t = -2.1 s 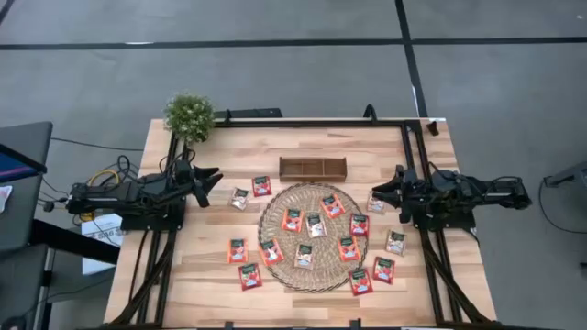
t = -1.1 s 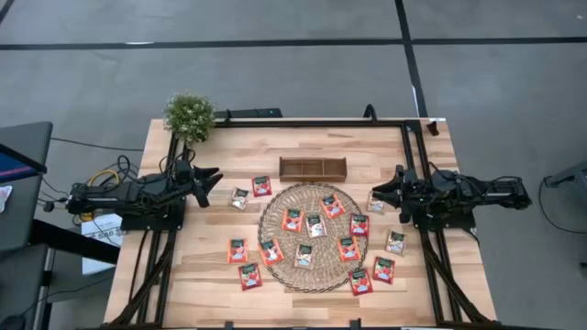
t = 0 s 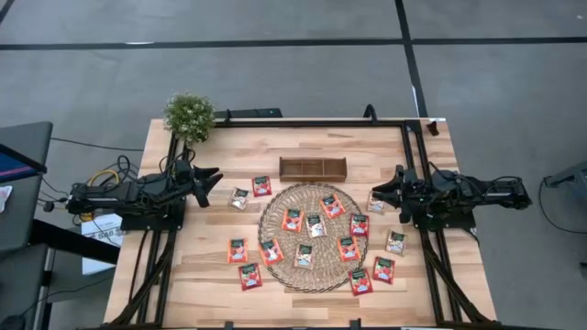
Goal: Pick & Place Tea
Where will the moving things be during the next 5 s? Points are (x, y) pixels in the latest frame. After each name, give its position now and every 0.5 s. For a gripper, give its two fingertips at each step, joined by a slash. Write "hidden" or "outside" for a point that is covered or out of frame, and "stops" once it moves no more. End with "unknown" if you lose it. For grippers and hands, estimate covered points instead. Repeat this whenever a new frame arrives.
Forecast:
robot's right gripper: (372, 194)/(372, 190) (372, 193)/(372, 188) (381, 173)/(380, 169) (384, 156)/(386, 152) (394, 161)/(397, 157) (399, 168)/(402, 164) (409, 178)/(416, 173) (394, 186)/(404, 176) (385, 192)/(395, 183) (378, 192)/(389, 185) (375, 197)/(386, 189)

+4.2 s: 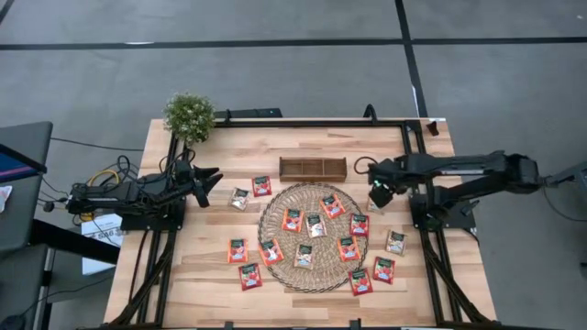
beige tea bag: (376, 202) (376, 202) (376, 202) (376, 202) (374, 202) (371, 201) (370, 199) (371, 196) (369, 191) (364, 184) hidden
robot's right gripper: (385, 193)/(396, 185) (374, 194)/(385, 186) (376, 198)/(386, 190) (375, 198)/(384, 191) (370, 198)/(379, 191) (368, 195)/(377, 189) (370, 193)/(375, 190) (372, 192)/(374, 191) (374, 190)/(374, 190) (364, 176)/(364, 176) (345, 152)/(345, 152)

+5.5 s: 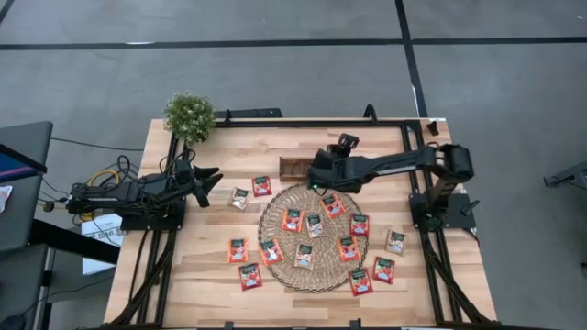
robot's right gripper: (335, 146)/(335, 146) (336, 150)/(336, 150) (335, 152)/(335, 152) (336, 154)/(336, 154) (328, 153)/(328, 153) (331, 150)/(331, 150) (334, 151)/(334, 151) (331, 152)/(331, 152) (330, 152)/(330, 151) (330, 156)/(331, 152) (348, 160)/(350, 155)

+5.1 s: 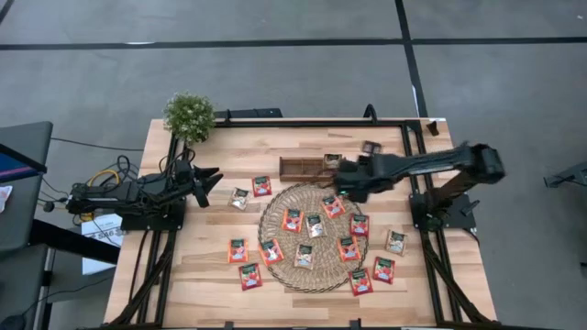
robot's right gripper: (359, 170)/(361, 165) (384, 213)/(386, 208) (391, 234)/(392, 229) (395, 243)/(398, 239) (392, 238)/(395, 234) (391, 238)/(400, 231) (387, 234)/(397, 228) (390, 238)/(401, 235) (387, 239)/(399, 238) (387, 239)/(399, 238) (389, 234)/(401, 234)

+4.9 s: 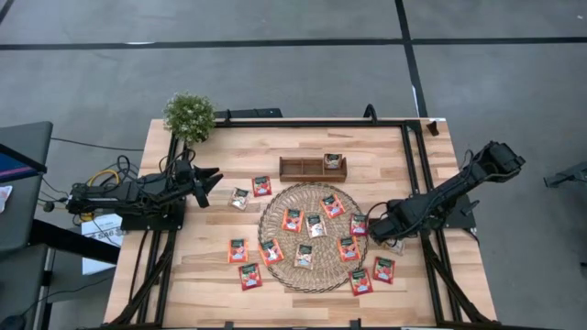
beige tea bag: (394, 244) (392, 246) (389, 248) (388, 247) (387, 246) (387, 245) (385, 244) stops
robot's right gripper: (388, 234)/(401, 234) (383, 240)/(394, 240) (383, 240)/(391, 240) (381, 238)/(393, 237) (383, 236)/(396, 236) (380, 236)/(393, 237) (381, 236)/(390, 236) (380, 232)/(394, 231) (378, 234)/(391, 234) stops

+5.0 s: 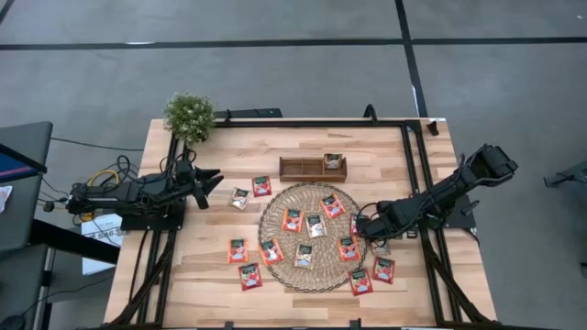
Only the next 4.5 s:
robot's right gripper: (379, 234)/(387, 235) (385, 233)/(387, 233) (392, 229)/(392, 229) (384, 214)/(384, 214) (355, 175)/(355, 175) (337, 148)/(337, 148) (336, 148)/(336, 148) (339, 154)/(339, 154) (337, 149)/(337, 149) (338, 148)/(338, 148)

